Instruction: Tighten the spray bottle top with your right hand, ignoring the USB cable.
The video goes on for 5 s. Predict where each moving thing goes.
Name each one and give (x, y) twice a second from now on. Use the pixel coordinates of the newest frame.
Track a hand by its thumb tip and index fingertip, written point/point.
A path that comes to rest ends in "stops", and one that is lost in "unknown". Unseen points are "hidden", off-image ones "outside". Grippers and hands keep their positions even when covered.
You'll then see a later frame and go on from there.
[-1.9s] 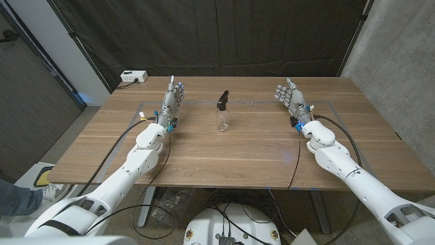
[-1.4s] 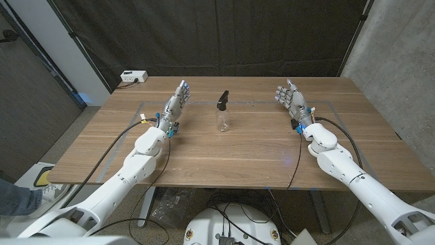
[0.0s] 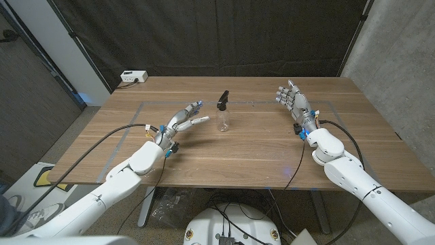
clear spray bottle with black top: (223, 113) (223, 113) (223, 113) (223, 113) (223, 113) (223, 113) (223, 113) (224, 114) (223, 110) (226, 104) (228, 97)
left robot hand: (209, 118)/(200, 102) (212, 122)/(203, 103) (216, 125)/(206, 104) (221, 126)/(212, 104) (226, 126)/(218, 105) (228, 126)/(222, 104) (230, 125)/(225, 106) (231, 125)/(230, 110) (232, 122)/(228, 110) (235, 116)/(230, 105) (236, 109)/(232, 97)
right robot hand: (290, 80)/(279, 88) (291, 80)/(280, 87) (293, 80)/(282, 88) (295, 82)/(284, 89) (298, 85)/(286, 91) (299, 84)/(287, 93) (300, 85)/(289, 93) (301, 85)/(290, 93) (301, 87)/(290, 94) (296, 88)/(284, 96) (283, 89)/(272, 95)

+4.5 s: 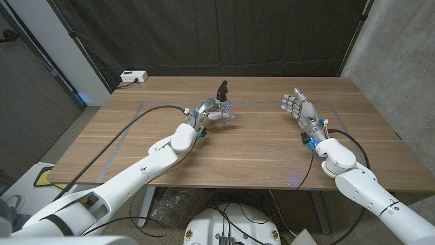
clear spray bottle with black top: (226, 104) (228, 97) (230, 95) (234, 96) (238, 97) (243, 98) stops
left robot hand: (235, 116)/(230, 105) (236, 109)/(232, 97) (238, 106)/(235, 95) (241, 108)/(238, 97) (245, 110)/(242, 99) (249, 112)/(247, 100) stops
right robot hand: (296, 88)/(284, 96) (283, 89)/(272, 95) (272, 86)/(260, 91) (267, 84)/(255, 89) (263, 82)/(250, 88) (259, 80)/(246, 86) (259, 79)/(247, 87) (260, 78)/(248, 86) stops

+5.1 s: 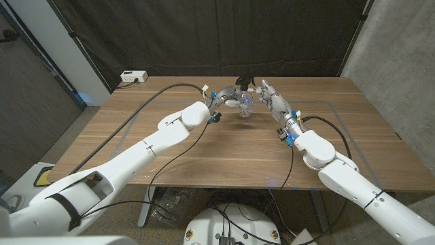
clear spray bottle with black top: (245, 97) (245, 97) (241, 99) stops
left robot hand: (251, 110)/(247, 98) (251, 108)/(248, 97) (247, 113)/(245, 102) (243, 115)/(242, 103) (239, 117)/(239, 104) (241, 116)/(241, 103) stops
right robot hand: (263, 81)/(248, 90) (268, 85)/(260, 88) (281, 79)/(285, 68) (266, 77)/(264, 62) (251, 75)/(243, 56) (245, 82)/(235, 65) (244, 86)/(234, 71) (245, 90)/(236, 78) (244, 90)/(239, 82) (242, 91)/(239, 82) (238, 90)/(240, 81)

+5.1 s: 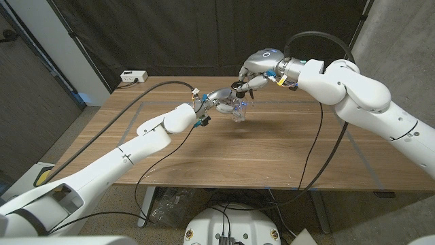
clear spray bottle with black top: (240, 101) (242, 100) (245, 100) (247, 100) (247, 100) (244, 98) (237, 95) (234, 95) (233, 96) (233, 98) (231, 100)
left robot hand: (243, 116)/(244, 103) (244, 115)/(245, 103) (245, 115)/(247, 103) (246, 116)/(248, 103) (247, 117)/(249, 104) (243, 115)/(246, 102) (235, 111)/(240, 99) (233, 111)/(239, 99) (232, 112)/(238, 101) (231, 114)/(238, 103) (227, 117)/(235, 106)
right robot hand: (237, 90)/(240, 81) (238, 87)/(244, 80) (241, 83)/(248, 79) (244, 82)/(251, 78) (241, 80)/(249, 69) (240, 73)/(246, 57) (242, 65)/(240, 47) (243, 57)/(236, 36) (244, 58)/(232, 37) (245, 65)/(230, 45) (247, 71)/(230, 55)

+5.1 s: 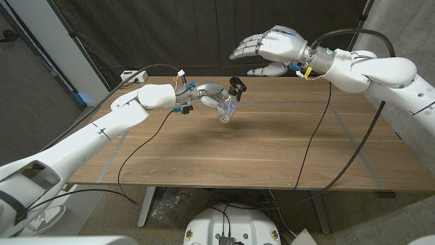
right robot hand: (247, 73)/(230, 57) (249, 79)/(230, 67) (248, 85)/(229, 76) (247, 88)/(230, 80) (247, 89)/(232, 84) (247, 91)/(234, 88) (246, 91)/(235, 89) (246, 92)/(236, 89) (245, 92)/(236, 89) stops

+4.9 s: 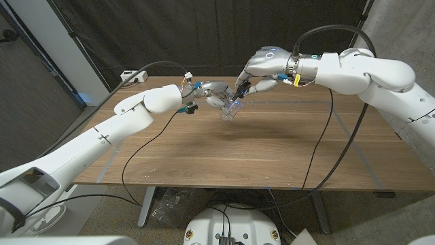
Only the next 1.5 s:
right robot hand: (245, 93)/(236, 91) (246, 104)/(232, 91) (248, 105)/(226, 80) (248, 105)/(226, 80)

